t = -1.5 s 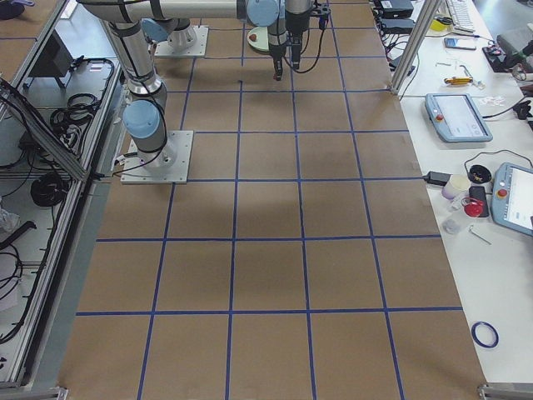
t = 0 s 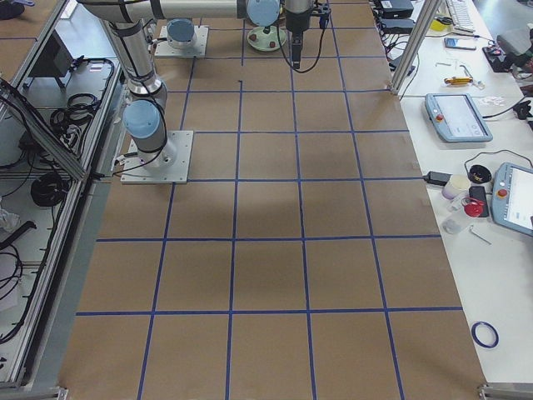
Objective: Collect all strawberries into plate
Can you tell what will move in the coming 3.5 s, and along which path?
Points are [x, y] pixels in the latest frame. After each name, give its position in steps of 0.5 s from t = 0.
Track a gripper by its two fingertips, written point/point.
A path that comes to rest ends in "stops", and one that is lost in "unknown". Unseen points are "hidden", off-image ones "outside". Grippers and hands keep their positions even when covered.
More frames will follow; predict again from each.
robot's left gripper: [267, 30]/[266, 34] [272, 22]/[271, 32] [289, 7]/[289, 19] outside/[292, 2] outside outside outside outside

